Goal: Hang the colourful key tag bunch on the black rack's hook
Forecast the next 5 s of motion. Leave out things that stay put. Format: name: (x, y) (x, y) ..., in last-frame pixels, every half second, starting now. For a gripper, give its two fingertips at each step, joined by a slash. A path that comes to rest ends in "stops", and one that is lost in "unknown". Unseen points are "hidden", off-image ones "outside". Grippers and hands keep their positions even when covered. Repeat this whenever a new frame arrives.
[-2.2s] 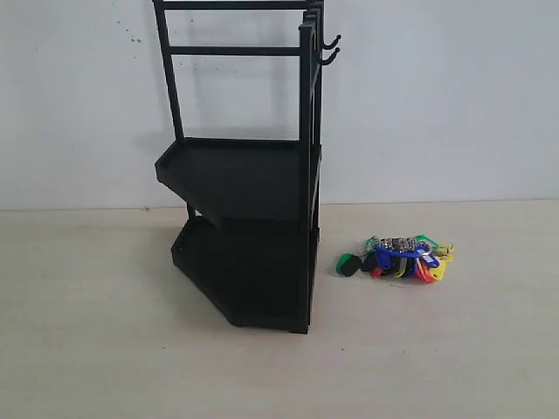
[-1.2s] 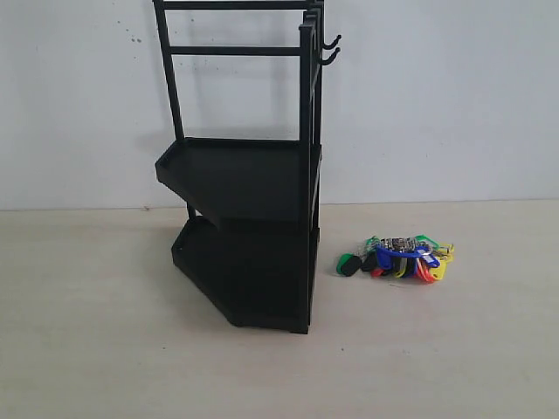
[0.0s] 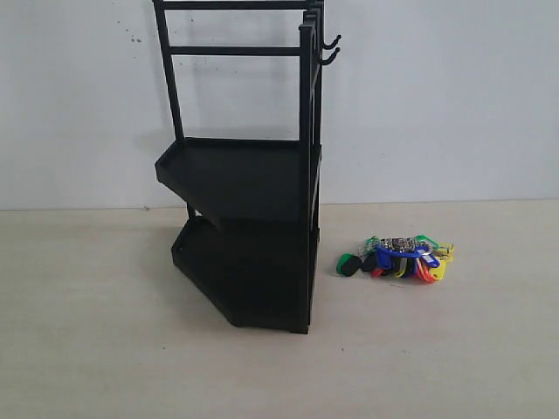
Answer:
colourful key tag bunch: (398, 258) (398, 258) (398, 258) (398, 258) (398, 258) (398, 258) (398, 258) (398, 258) (398, 259) (412, 236) (436, 196)
robot's right gripper: outside outside outside (494, 173)/(494, 173) (469, 224)/(469, 224) (408, 248)/(408, 247) (401, 263)/(402, 228) (393, 262)/(396, 233) (393, 263)/(396, 234) (395, 255)/(396, 252) (442, 133)/(446, 132)

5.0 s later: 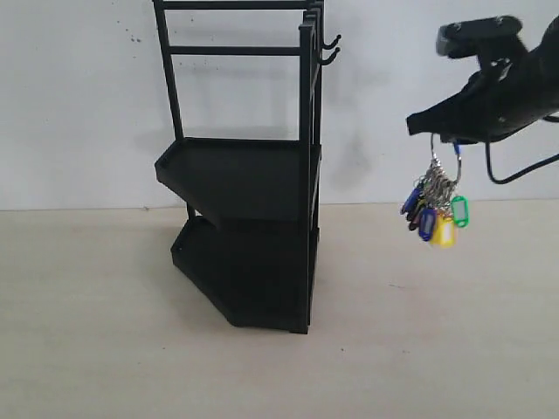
colourful key tag bunch: (436, 196) (455, 150) (442, 123) (447, 112) (430, 122) (411, 117) (402, 99) (378, 105) (349, 124) (337, 139) (325, 146)
robot's right gripper: (442, 133)/(446, 132) (498, 37)/(503, 37) (453, 36)/(458, 36) (475, 30)/(479, 30) (443, 49)/(447, 50) (425, 54)/(429, 55) outside (391, 59)/(396, 59) (345, 39)/(350, 38) (330, 67)/(334, 66) (310, 77)/(356, 68)

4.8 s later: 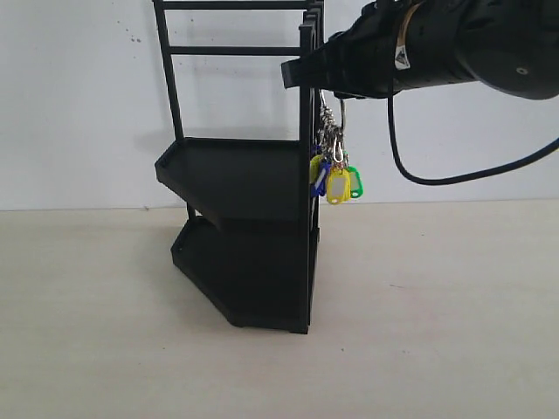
colourful key tag bunch: (335, 142) (318, 148) (318, 146) (324, 145) stops
robot's right gripper: (319, 72)/(340, 68) (358, 51)/(406, 45) (542, 73)/(542, 73) outside outside outside outside outside outside outside outside

